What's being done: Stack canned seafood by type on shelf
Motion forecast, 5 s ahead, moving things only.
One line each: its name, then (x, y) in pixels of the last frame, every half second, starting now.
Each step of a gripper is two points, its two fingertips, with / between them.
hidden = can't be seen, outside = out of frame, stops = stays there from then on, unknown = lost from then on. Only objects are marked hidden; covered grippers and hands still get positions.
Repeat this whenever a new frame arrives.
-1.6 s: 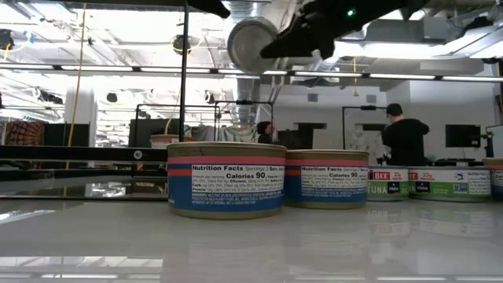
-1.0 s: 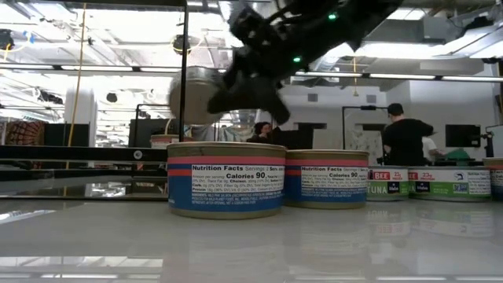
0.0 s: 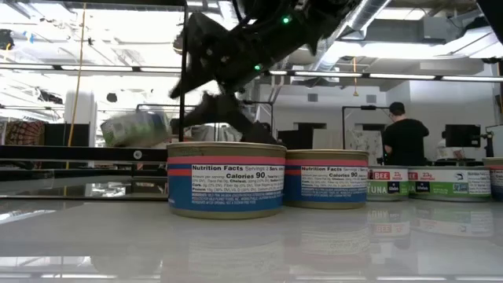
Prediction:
robot's right gripper: (183, 128)/(176, 98) (276, 114)/(272, 103) (313, 86)/(315, 84) (325, 140)/(326, 141) (361, 144)/(361, 147) (376, 162)/(378, 166) (381, 174)/(382, 175) (388, 180)/(389, 180) (379, 142)/(379, 144) (378, 166)/(380, 167) (388, 185)/(388, 185)

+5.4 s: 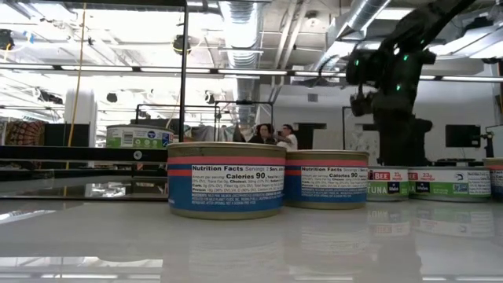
green tuna can: hidden hidden hidden (378, 165) (361, 157) (340, 137) (318, 117) (274, 43) (255, 48) (254, 28) (212, 50)
robot's left gripper: outside outside outside outside outside outside (153, 25)/(145, 17) (205, 29)/(205, 24) (234, 28)/(233, 28) (238, 25)/(236, 23) (233, 26)/(231, 26)
robot's right gripper: (381, 160)/(382, 161) (384, 170)/(384, 170) (395, 178)/(395, 178) (394, 151)/(397, 151) (356, 136)/(366, 136) (361, 169)/(369, 164) (334, 141)/(336, 139) (273, 51)/(274, 51) (256, 57)/(257, 55) (255, 37)/(256, 35) (253, 31)/(256, 31)

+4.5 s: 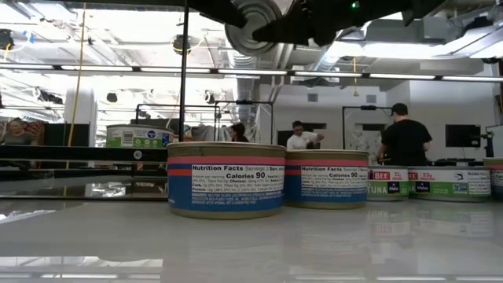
green tuna can: (254, 28) (212, 50) (169, 72) (151, 87) (148, 98) (147, 106) (147, 110) (146, 115) stops
robot's left gripper: (238, 25)/(236, 23) (233, 26)/(231, 26) (154, 58)/(143, 61) (147, 87)/(137, 94) (143, 93)/(128, 102) (142, 95)/(120, 108) (141, 76)/(121, 87) (160, 13)/(150, 12) outside (156, 3)/outside (155, 5)/outside
robot's right gripper: (255, 37)/(256, 35) (253, 31)/(256, 31) (259, 24)/(262, 26) (258, 26)/(262, 30) (259, 30)/(262, 34) (259, 30)/(263, 35) (261, 38)/(265, 44) (288, 131)/(287, 141) (297, 168)/(299, 174) (308, 177)/(309, 178) (322, 177)/(324, 178)

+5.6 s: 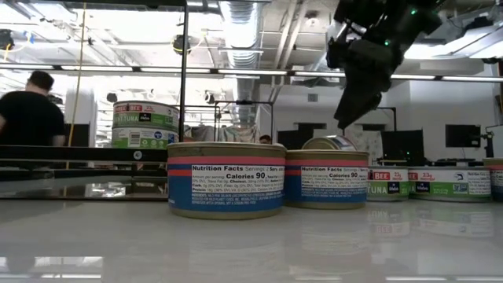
blue and pink salmon can: (329, 163) (325, 163) (323, 163) (323, 163) (310, 137) (276, 74) (261, 46) (260, 40) (254, 36) (244, 33) (232, 38)
robot's left gripper: (155, 5)/outside (155, 5)/outside (152, 10)/outside (152, 10)/outside (159, 13)/(149, 3) (205, 19)/(204, 22) (236, 15)/(239, 24) (242, 44)/(241, 50) (245, 40)/(244, 44) (231, 30)/(231, 34) (220, 41)/(219, 45)
robot's right gripper: (336, 119)/(339, 128) (322, 106)/(336, 108) (311, 147)/(327, 139) (315, 155)/(331, 148) (302, 149)/(306, 141) (264, 58)/(271, 53) (259, 47)/(266, 44) (259, 41)/(264, 37) (257, 38)/(264, 35) (265, 23)/(275, 25) (278, 19)/(286, 24)

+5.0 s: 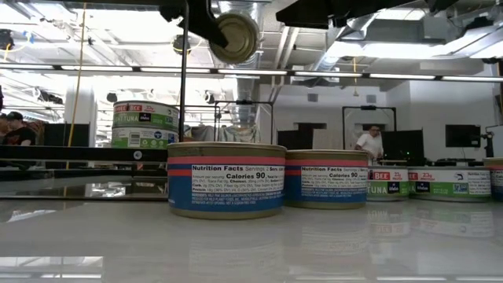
blue and pink salmon can: (233, 38) (217, 45) (197, 64) (175, 102) (172, 117) (174, 119) (167, 120) (168, 121) (171, 122) (170, 124) (169, 126)
robot's left gripper: (221, 40)/(220, 43) (208, 50)/(206, 54) (180, 64)/(178, 69) (171, 97)/(169, 105) (167, 110)/(166, 119) (169, 111)/(167, 122) (161, 117)/(158, 127) (160, 116)/(154, 127) (167, 112)/(159, 124) (164, 115)/(154, 127) (163, 112)/(151, 128)
robot's right gripper: (277, 19)/(285, 24) (280, 23)/(287, 27) (281, 26)/(288, 30) (280, 24)/(287, 29) (280, 24)/(287, 30) (280, 24)/(287, 30) (279, 26)/(287, 33) stops

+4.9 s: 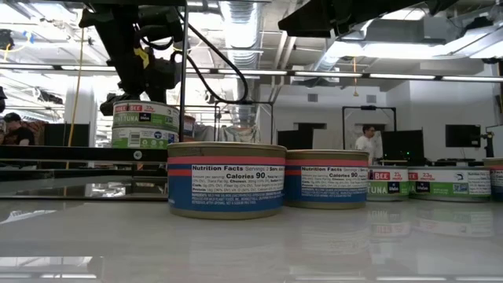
green tuna can: hidden hidden hidden hidden hidden hidden hidden hidden (85, 200) (202, 209) (348, 222)
robot's left gripper: (164, 112)/(151, 128) (145, 78)/(132, 93) outside outside outside outside outside outside (48, 132)/(6, 157) (42, 139)/outside (179, 83)/(162, 104)
robot's right gripper: (280, 28)/(288, 34) (280, 34)/(288, 39) (281, 38)/(290, 45) (281, 38)/(290, 47) (279, 29)/(288, 40) (274, 11)/(284, 22) (273, 9)/(284, 20) (273, 2)/(283, 15) outside/(283, 9) (331, 24)/(325, 43) outside/(349, 20)

